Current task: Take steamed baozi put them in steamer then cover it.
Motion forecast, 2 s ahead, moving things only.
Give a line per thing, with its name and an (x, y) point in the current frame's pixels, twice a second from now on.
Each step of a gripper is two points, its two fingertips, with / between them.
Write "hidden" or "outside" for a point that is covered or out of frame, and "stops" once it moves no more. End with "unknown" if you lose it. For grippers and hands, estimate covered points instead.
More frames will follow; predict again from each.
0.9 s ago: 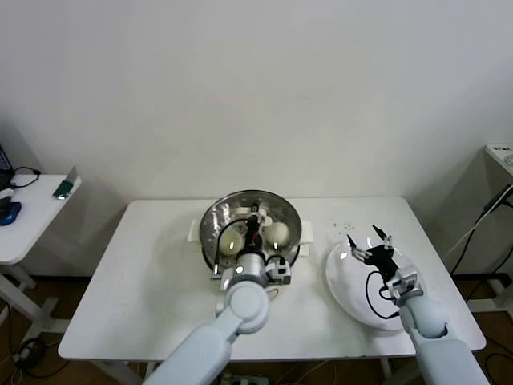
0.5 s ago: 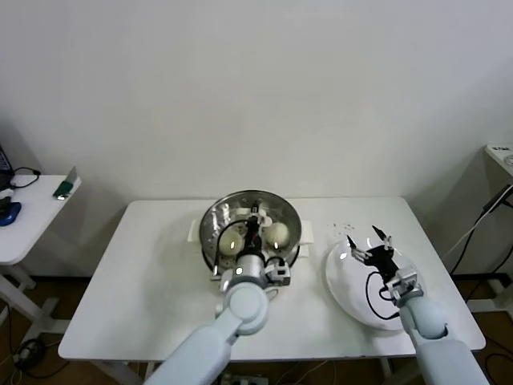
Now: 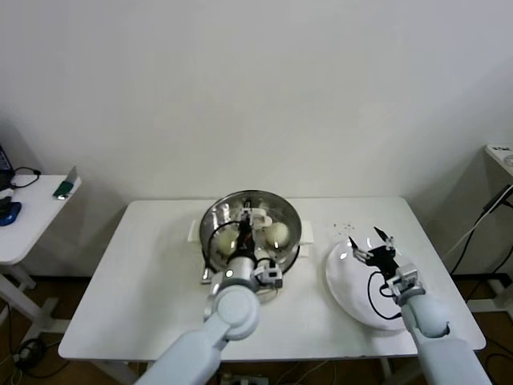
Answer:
robot's left gripper: (250, 197)/(252, 210) (231, 196)/(239, 220) (160, 207)/(182, 229) (118, 235)/(154, 246) (105, 258)/(143, 260)
robot's right gripper: (373, 230)/(347, 240) (378, 234)/(352, 243) (379, 234)/(353, 242) (381, 233)/(354, 242) (380, 238)/(353, 246)

